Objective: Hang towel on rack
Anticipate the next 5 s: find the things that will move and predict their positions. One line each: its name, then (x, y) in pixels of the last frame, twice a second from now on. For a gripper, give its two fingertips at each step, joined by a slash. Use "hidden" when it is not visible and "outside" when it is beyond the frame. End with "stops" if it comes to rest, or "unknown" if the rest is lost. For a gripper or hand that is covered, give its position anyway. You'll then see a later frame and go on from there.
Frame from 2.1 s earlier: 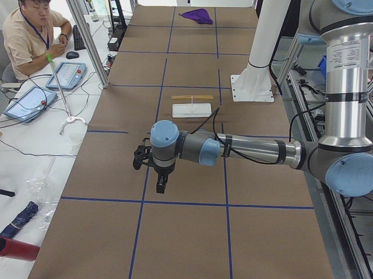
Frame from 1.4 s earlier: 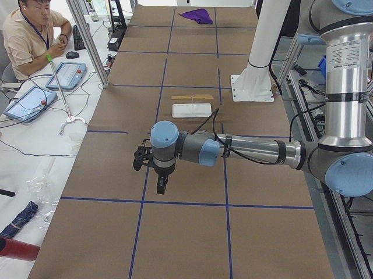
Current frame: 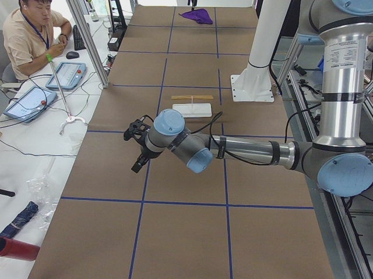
purple towel: (198, 16) (198, 16) (198, 16) (198, 16) (198, 16) (198, 16) (198, 16) (198, 16) (198, 16) (194, 19) (186, 25)
robot's left gripper: (136, 169)/(148, 153) (134, 167)/(147, 152) (134, 166)/(147, 151) (133, 165)/(147, 150) (134, 165)/(147, 150) (134, 165)/(147, 150) (133, 164)/(147, 150) (133, 164)/(147, 150) (133, 164)/(147, 150) (132, 163)/(147, 149) (131, 157)/(145, 142)
robot's right gripper: (192, 11)/(189, 7) (198, 16)/(194, 11) (200, 19)/(197, 15) (201, 20)/(200, 16) (200, 21)/(199, 18) (198, 23)/(197, 19) (200, 23)/(199, 20) (201, 22)/(200, 18) (201, 21)/(200, 20) (198, 20)/(198, 20) (190, 15)/(190, 14)

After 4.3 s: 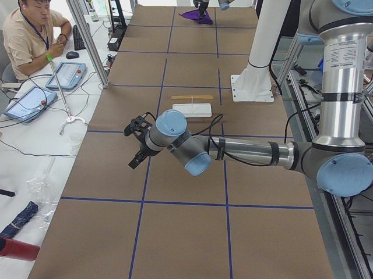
purple towel: (198, 16) (190, 22) (181, 28) (174, 35) (177, 47) (180, 58) (180, 60) (179, 60) (179, 60) (178, 61) (178, 68)
robot's left gripper: (133, 164)/(147, 150) (131, 160)/(146, 146) (133, 150)/(148, 137) (138, 132)/(150, 118) (144, 97)/(148, 82) (160, 72)/(157, 61) (170, 63)/(164, 53) (175, 60)/(169, 51) (174, 58)/(171, 53) (173, 55)/(173, 55) (174, 56)/(174, 56)
robot's right gripper: (200, 20)/(200, 20) (194, 18)/(194, 18) (183, 9)/(183, 9) (177, 15)/(177, 15) (179, 32)/(179, 32) (179, 39)/(179, 39) stops

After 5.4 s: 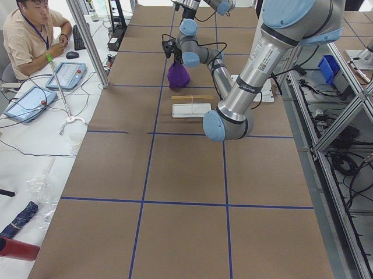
purple towel: (178, 76) (178, 87) (179, 97) (177, 103) hidden hidden hidden (178, 104) stops
robot's left gripper: (175, 61)/(175, 61) (177, 73)/(177, 72) (176, 97)/(176, 97) (175, 112)/(175, 112) (170, 119)/(174, 113) (148, 142)/(158, 130) (143, 175)/(154, 159) (156, 190)/(163, 171) (159, 190)/(164, 170) stops
robot's right gripper: (181, 41)/(179, 36) (178, 40)/(175, 33) (176, 34)/(172, 27) (176, 29)/(172, 22) (174, 27)/(171, 20) (178, 18)/(177, 12) (185, 9)/(187, 4) (189, 7)/(191, 2) stops

